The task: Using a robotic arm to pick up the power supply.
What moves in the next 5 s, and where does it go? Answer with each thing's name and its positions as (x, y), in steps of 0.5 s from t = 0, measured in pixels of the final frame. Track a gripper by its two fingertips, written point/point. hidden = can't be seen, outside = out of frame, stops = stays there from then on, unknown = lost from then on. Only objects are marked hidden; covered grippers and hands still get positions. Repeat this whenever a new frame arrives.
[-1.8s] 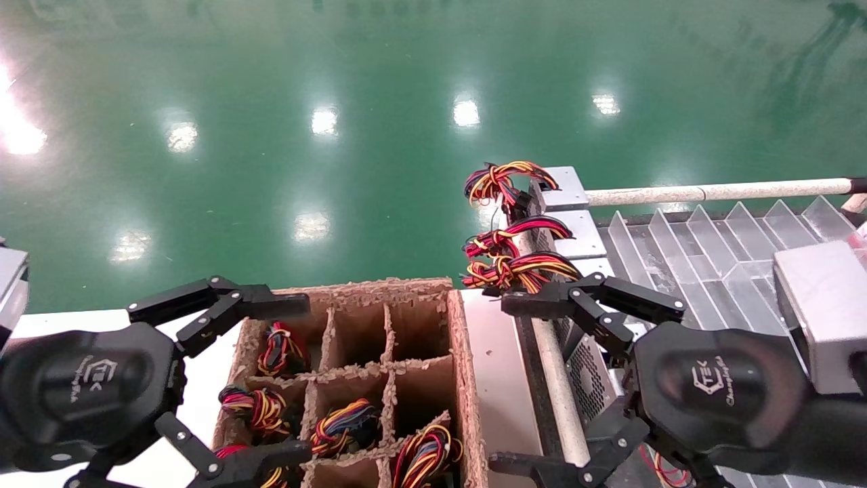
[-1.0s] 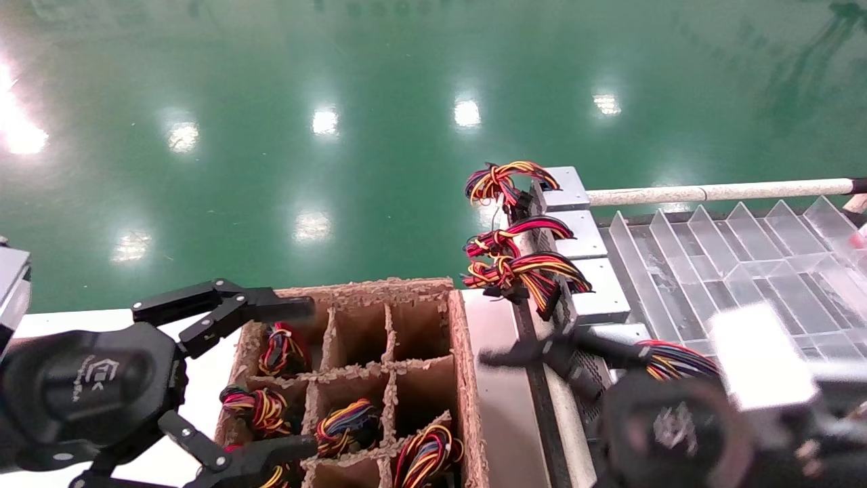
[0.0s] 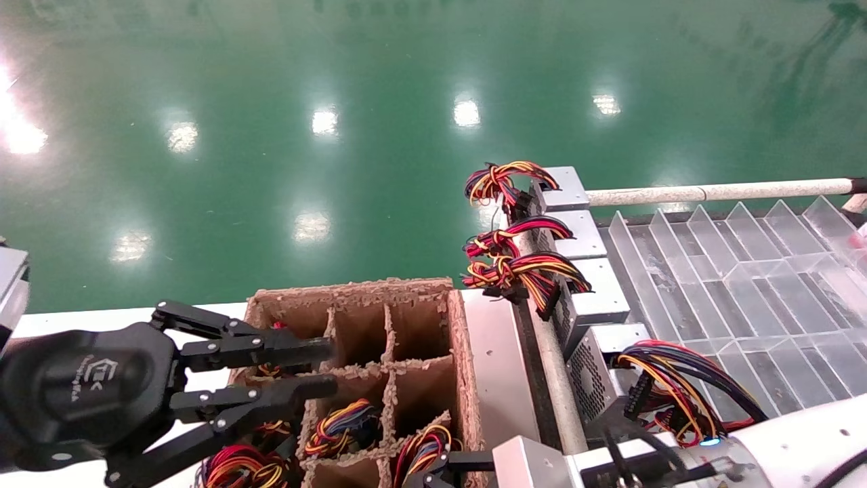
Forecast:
power supply with colored cables: hidden hidden hidden hidden hidden (546, 397) (632, 422) (718, 448) (718, 450) (668, 437) (655, 428)
robot's left gripper: (334, 389)/(333, 348) (336, 372)/(335, 363) stops
robot's right gripper: outside outside outside outside (485, 428)/(483, 415) (710, 376)/(707, 362) outside outside (774, 428)/(774, 422) (691, 394)/(691, 389) (664, 371)/(664, 366)

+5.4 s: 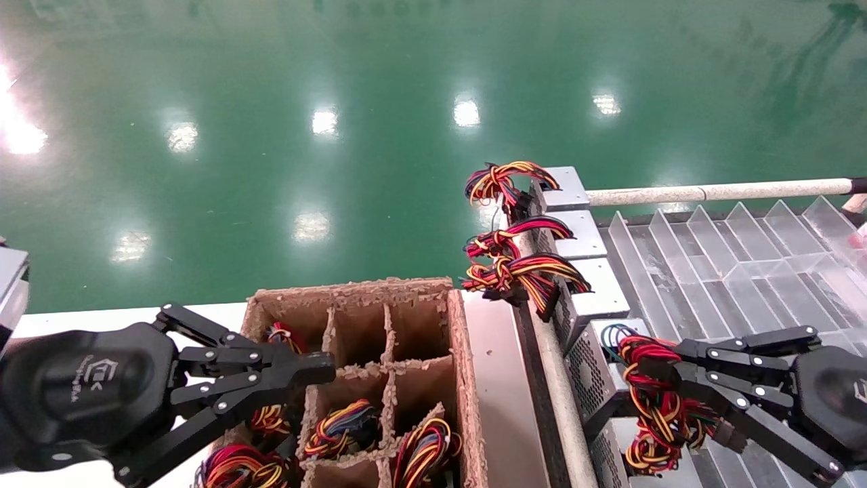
robot's left gripper: (336, 371)/(335, 364) (336, 371)/(335, 364) (336, 371)/(335, 364) (336, 371)/(335, 364) (335, 377)/(335, 359) (331, 403)/(329, 337) (317, 436)/(316, 315) (308, 451)/(308, 306) stops
robot's right gripper: (661, 379)/(661, 374) (662, 381)/(663, 369) (677, 375)/(680, 330) (681, 376)/(685, 279) (635, 419)/(634, 297) (586, 445)/(585, 316) (542, 459)/(542, 329) (516, 462)/(519, 334) stops

